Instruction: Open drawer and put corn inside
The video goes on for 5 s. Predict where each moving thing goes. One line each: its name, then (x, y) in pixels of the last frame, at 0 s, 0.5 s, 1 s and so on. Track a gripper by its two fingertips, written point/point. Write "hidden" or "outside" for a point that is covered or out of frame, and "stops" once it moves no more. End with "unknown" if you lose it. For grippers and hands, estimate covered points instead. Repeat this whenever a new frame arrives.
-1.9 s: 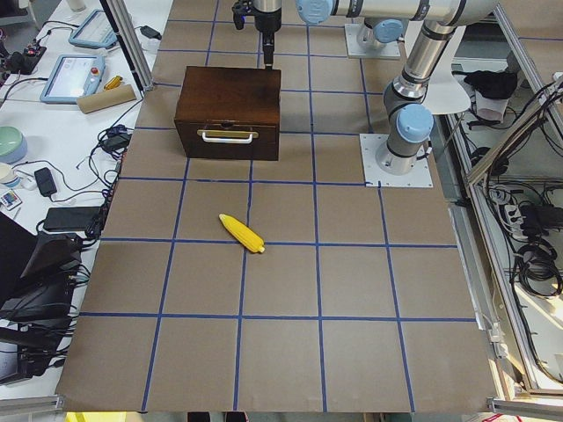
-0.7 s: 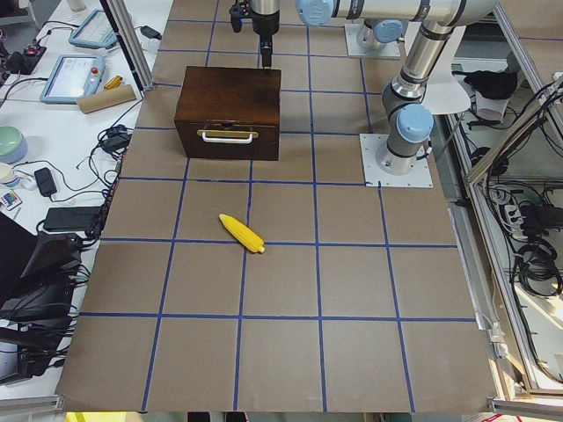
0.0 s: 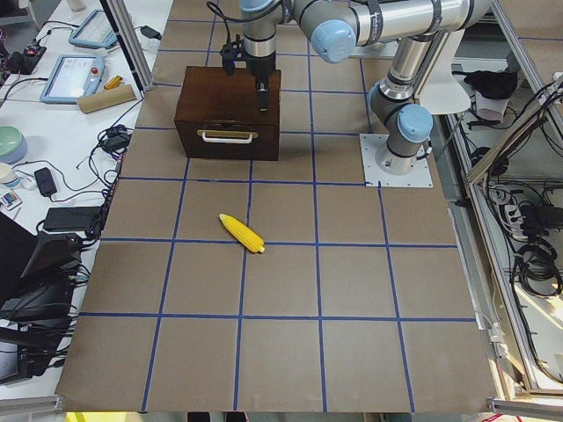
robot's left gripper: (263, 114)/(262, 93) (265, 142)/(265, 119) (250, 173)/(251, 150) (240, 185)/(240, 162) (231, 165)/(233, 140) (230, 162)/(233, 137) (230, 161)/(233, 137) (231, 163)/(233, 140) (230, 166)/(233, 142) (230, 167)/(232, 144) (230, 170)/(232, 146)

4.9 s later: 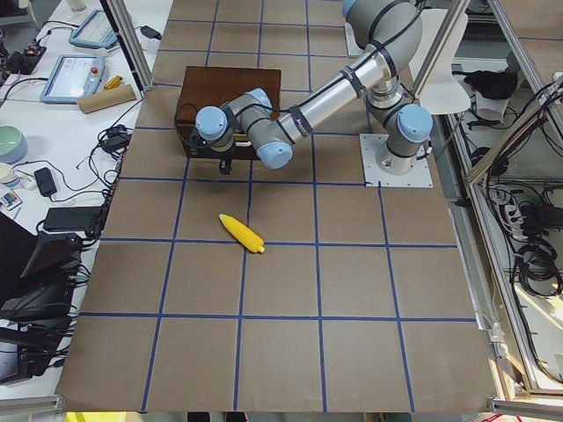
wooden drawer with white handle: (228, 124) (228, 128) (227, 132) (227, 135) (227, 138) (227, 141) (226, 144) stops
robot's left gripper: (230, 168)/(232, 145) (231, 176)/(233, 152) (233, 181)/(234, 156) (233, 184)/(234, 160) (233, 186)/(234, 162) (234, 190)/(234, 165) (235, 193)/(235, 168) (237, 199)/(236, 174) (238, 202)/(236, 176) (237, 200)/(236, 175) (234, 206)/(234, 180)

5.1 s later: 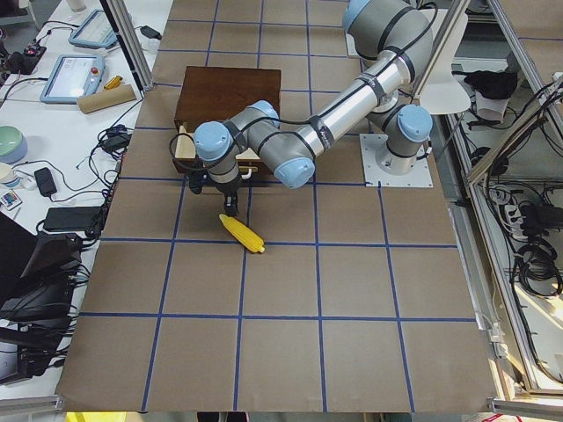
yellow corn cob: (242, 233) (242, 233) (242, 233) (242, 233) (242, 233) (242, 233) (239, 236) (238, 237) (238, 237) (237, 228) (236, 218)
robot's left gripper: (235, 212)/(236, 186) (234, 229)/(238, 204) (236, 238)/(241, 214) (240, 243)/(245, 220) (240, 248)/(245, 224) (241, 249)/(246, 226) (240, 250)/(244, 227) (240, 245)/(242, 235) (240, 245)/(242, 234) (239, 242)/(240, 237) (240, 230)/(240, 229)

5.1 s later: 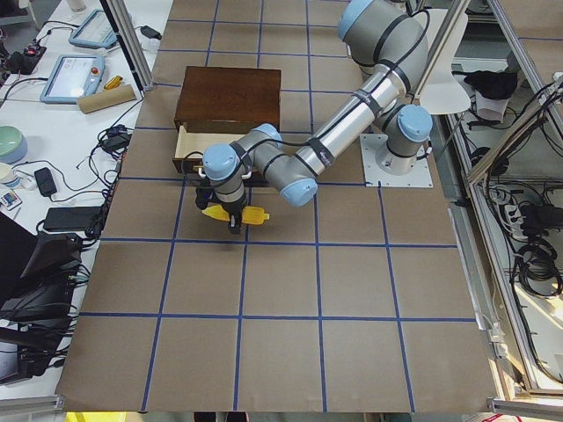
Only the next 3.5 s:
yellow corn cob: (236, 215) (232, 177) (228, 147) (225, 127) (229, 141) (230, 149) (228, 153) (227, 156)
robot's left gripper: (241, 223)/(242, 221) (239, 188)/(239, 187) (231, 151)/(231, 149) (231, 135)/(231, 134) (231, 141)/(232, 130) (230, 144)/(233, 123) (237, 127)/(238, 106) (250, 86)/(250, 66)

